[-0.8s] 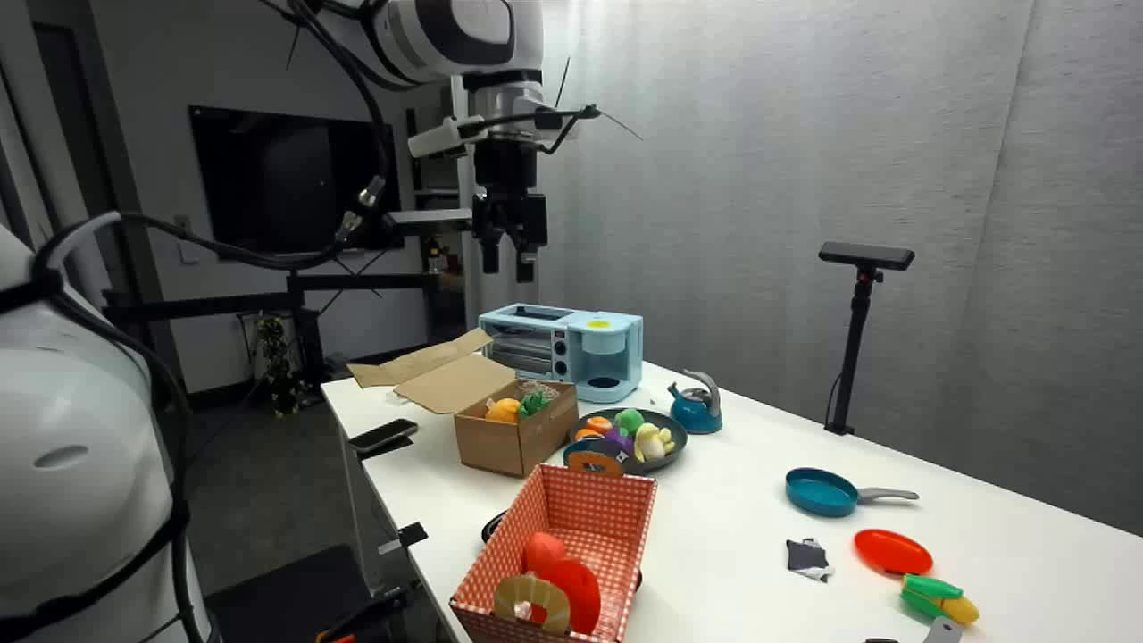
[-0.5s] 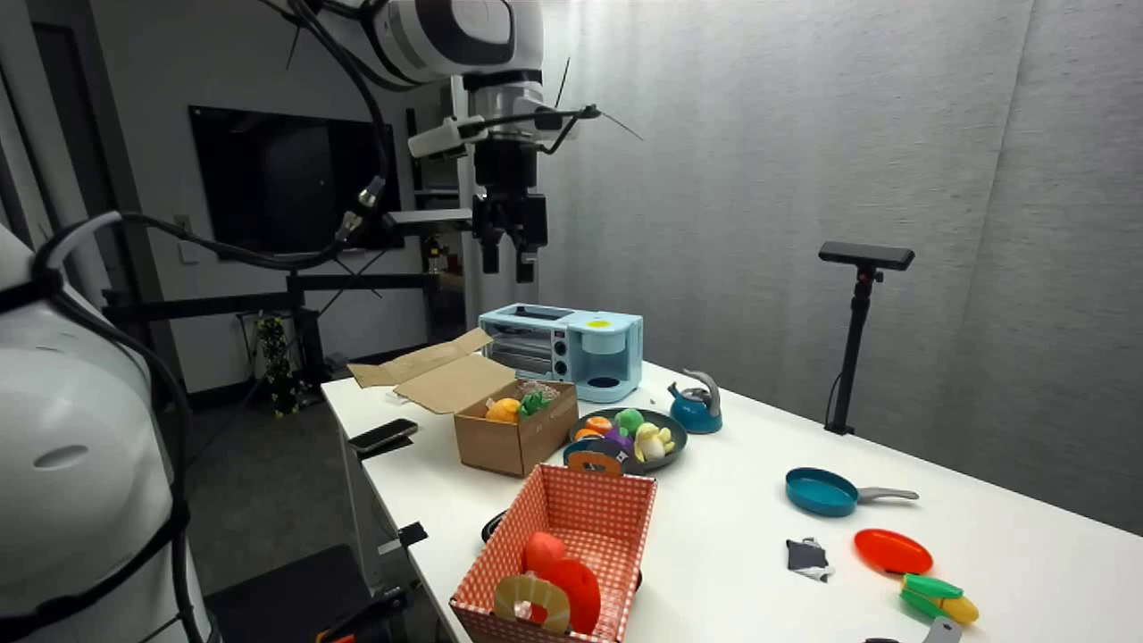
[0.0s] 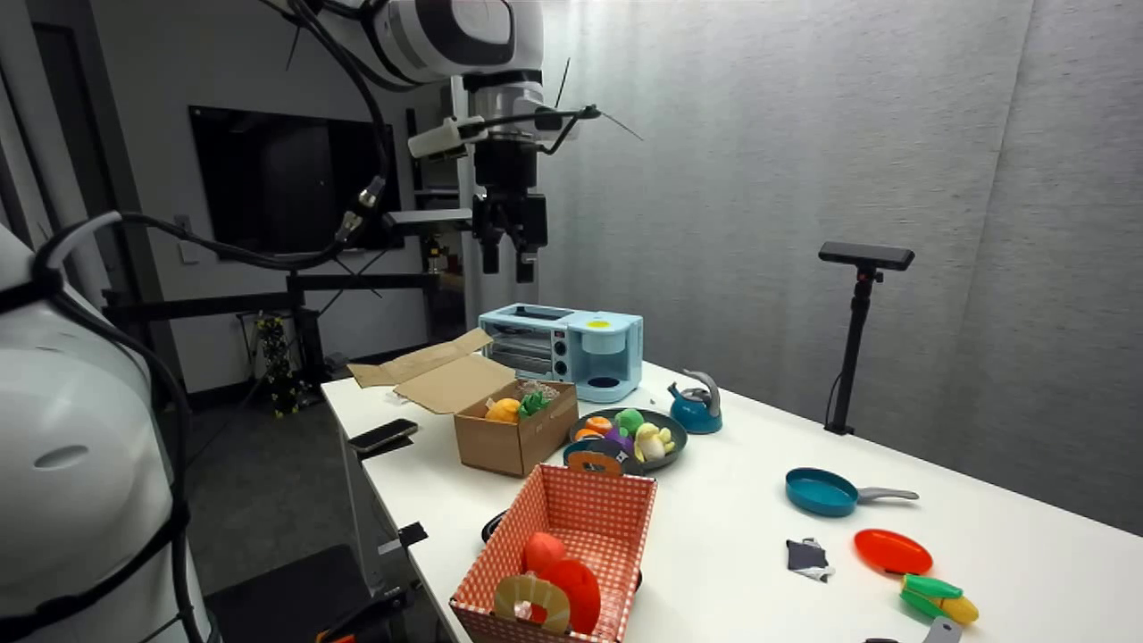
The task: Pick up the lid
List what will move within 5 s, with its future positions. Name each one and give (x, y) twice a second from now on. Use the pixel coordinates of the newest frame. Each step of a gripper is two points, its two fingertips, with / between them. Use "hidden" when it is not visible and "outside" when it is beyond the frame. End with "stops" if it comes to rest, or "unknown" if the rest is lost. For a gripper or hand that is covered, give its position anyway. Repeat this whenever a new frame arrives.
gripper: (522, 282)/(491, 274) (522, 282)/(491, 274) (521, 285)/(490, 277) (514, 312)/(484, 302) (527, 340)/(496, 329) (545, 384)/(513, 369) (579, 403)/(543, 388) (592, 416)/(553, 401) (592, 432)/(551, 418) (606, 446)/(563, 433) (603, 455)/(559, 443)

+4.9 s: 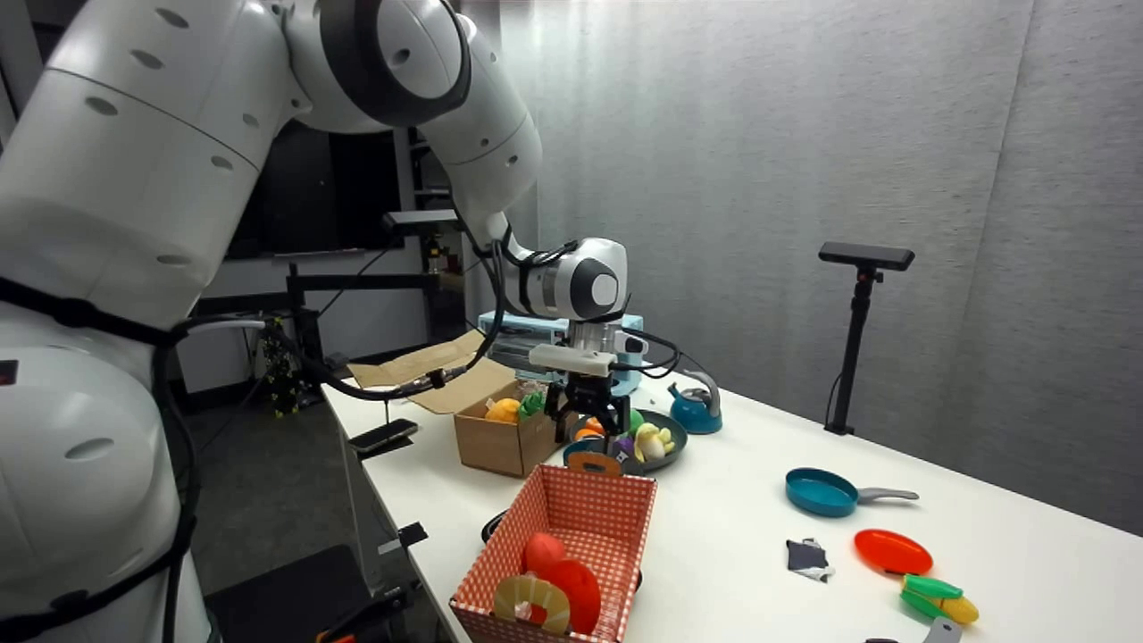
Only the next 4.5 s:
round metal lid: hidden hidden (638, 497) (644, 498) (660, 506) (659, 515) stops
gripper: (605, 455)/(561, 442) (609, 456)/(564, 446) (624, 460)/(581, 451) (626, 468)/(586, 459) (622, 473)/(590, 466) (616, 473)/(610, 471) (623, 469)/(607, 465) (642, 447)/(600, 439) (647, 424)/(603, 415) (632, 424)/(598, 409)

